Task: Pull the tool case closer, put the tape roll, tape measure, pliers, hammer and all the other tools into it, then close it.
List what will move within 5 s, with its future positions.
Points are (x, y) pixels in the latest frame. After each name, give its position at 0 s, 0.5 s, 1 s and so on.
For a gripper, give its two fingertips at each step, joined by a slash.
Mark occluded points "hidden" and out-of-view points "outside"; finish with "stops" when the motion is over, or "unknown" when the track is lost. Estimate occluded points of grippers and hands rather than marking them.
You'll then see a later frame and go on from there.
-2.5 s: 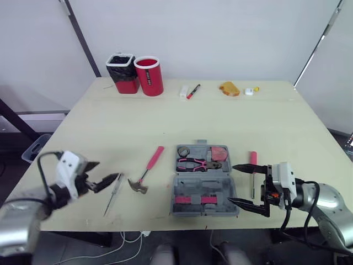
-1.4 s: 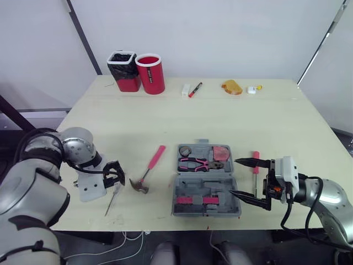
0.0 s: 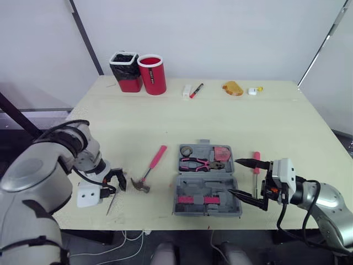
clear tester screwdriver: (114, 194) (115, 193) (116, 187) (124, 172) (129, 160) (126, 157) (123, 164) (122, 173) (127, 175) stops
left gripper: (125, 191)/(104, 189) (121, 191)/(112, 190) (119, 186)/(115, 185) (127, 171)/(123, 171) (136, 161)/(132, 163) (136, 158)/(135, 161) (125, 161)/(128, 163) (124, 170)/(127, 172) (132, 174)/(134, 177) (131, 172)/(135, 179) (128, 169)/(135, 181)

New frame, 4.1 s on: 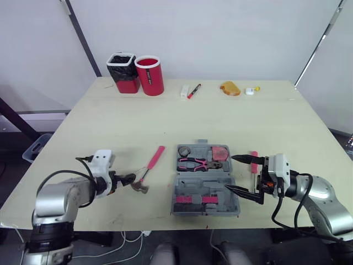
clear tester screwdriver: (128, 176) (128, 175) (128, 175) (129, 175) (129, 175) (127, 174) (126, 174) (126, 158) (145, 161) (168, 169) (187, 176)
left gripper: (134, 174)/(136, 178) (131, 171)/(135, 180) (127, 168)/(135, 182) (124, 167)/(133, 181) (121, 167)/(130, 180) (127, 172)/(130, 177) (127, 173)/(129, 176) (128, 158)/(129, 162) (147, 160)/(148, 164) (170, 168)/(171, 172) (189, 174)/(190, 179)
right gripper: (231, 157)/(224, 185) (231, 156)/(224, 184) (231, 156)/(224, 184) (231, 155)/(224, 184) (232, 155)/(224, 183) (231, 155)/(224, 184) (227, 160)/(223, 190) (228, 160)/(224, 191) (233, 161)/(228, 191) (239, 161)/(234, 190) (244, 161)/(238, 189)

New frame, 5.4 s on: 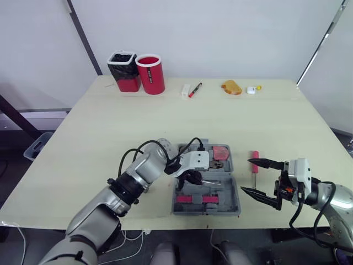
left gripper: (201, 179)/(202, 184) (197, 175)/(197, 179) (198, 177)/(198, 181) (200, 178)/(200, 182) (202, 177)/(201, 183) (207, 172)/(203, 183) (199, 159)/(198, 168) (192, 172)/(193, 176) (194, 177)/(194, 180) (196, 179)/(196, 181) (190, 171)/(190, 174)
right gripper: (247, 160)/(240, 187) (248, 161)/(240, 188) (249, 166)/(242, 193) (250, 169)/(243, 196) (251, 169)/(244, 196) (250, 168)/(243, 195) (249, 167)/(241, 193) (249, 168)/(241, 194) (249, 168)/(242, 194) (250, 168)/(242, 195) (257, 168)/(247, 192)

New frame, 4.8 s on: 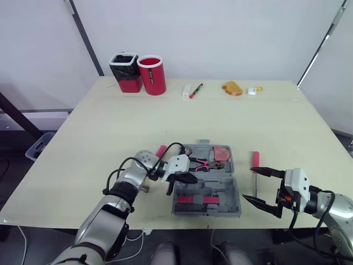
pink-handled hammer: (149, 169) (149, 169) (149, 169) (149, 169) (149, 169) (149, 169) (149, 169) (148, 170) (144, 175) (143, 179) (142, 183)
left gripper: (197, 180)/(197, 183) (179, 158)/(179, 160) (142, 162)/(151, 171) (108, 184)/(124, 197) (107, 187)/(124, 199) (122, 177)/(141, 187) (138, 171)/(155, 177) (145, 170)/(154, 171) (139, 174)/(146, 176) (133, 172)/(147, 178) (127, 171)/(147, 181)
right gripper: (250, 168)/(242, 195) (268, 168)/(255, 189) (295, 182)/(278, 198) (321, 200)/(300, 213) (318, 195)/(298, 209) (292, 178)/(277, 198) (264, 167)/(255, 193) (258, 166)/(249, 194) (255, 167)/(247, 197) (251, 168)/(245, 198) (247, 168)/(242, 199)

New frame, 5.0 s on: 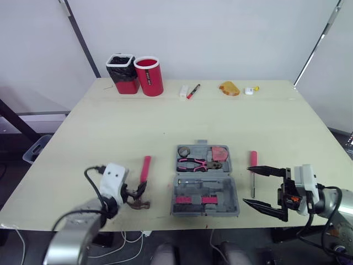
pink-handled hammer: (142, 183) (143, 183) (144, 183) (144, 183) (146, 183) (152, 187) (156, 192) stops
left gripper: (127, 171)/(147, 181) (144, 166)/(142, 186) (152, 173)/(134, 188) (150, 191)/(127, 190) (148, 198)/(132, 196) (144, 199)/(138, 198) (143, 201)/(132, 199) (148, 197)/(128, 194) (157, 194)/(138, 190) (163, 195)/(146, 188) (159, 201)/(144, 192)

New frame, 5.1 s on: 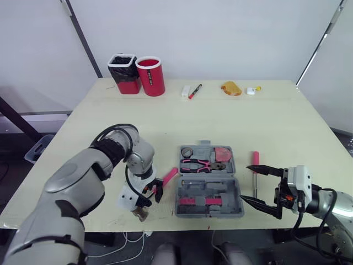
pink-handled hammer: (154, 193) (151, 190) (145, 178) (134, 168) (136, 186) (143, 186) (147, 185) stops
left gripper: (158, 203)/(143, 193) (150, 201)/(142, 196) (146, 189)/(142, 188) (151, 177)/(148, 179) (151, 173)/(152, 176) (152, 167)/(155, 170) (148, 164)/(158, 167) (144, 164)/(160, 169) (149, 166)/(161, 170) (151, 166)/(159, 169) (151, 165)/(156, 166)

